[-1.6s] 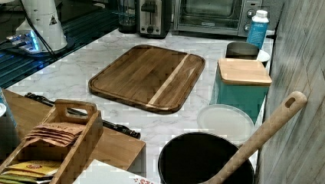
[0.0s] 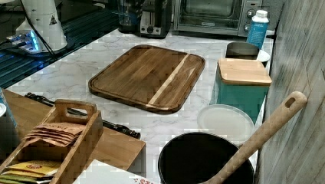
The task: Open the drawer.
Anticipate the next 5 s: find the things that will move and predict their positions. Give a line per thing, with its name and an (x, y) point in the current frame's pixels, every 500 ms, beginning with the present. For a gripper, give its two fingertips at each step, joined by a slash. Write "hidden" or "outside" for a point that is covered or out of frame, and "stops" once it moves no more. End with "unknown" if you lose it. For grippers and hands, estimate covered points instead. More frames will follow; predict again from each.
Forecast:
wooden drawer with black handle: (45, 143) (45, 143) (45, 143) (45, 143) (45, 143) (45, 143) (45, 143) (45, 143) (45, 143) (58, 133) (81, 117)
black robot gripper: outside outside (78, 83)/(115, 71) (61, 96)/(100, 82) (65, 104)/(102, 91) (74, 111)/(109, 99) (78, 118)/(112, 108) (76, 123)/(109, 115) (77, 120)/(110, 112) (90, 109)/(121, 101) (111, 93)/(139, 86)

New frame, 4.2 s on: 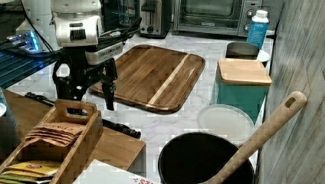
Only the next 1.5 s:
wooden drawer with black handle: (45, 143) (67, 127) (90, 110) (99, 102)
black robot gripper: (77, 118)/(111, 110) (98, 103)/(128, 95) (119, 87)/(146, 80) (126, 80)/(152, 73)

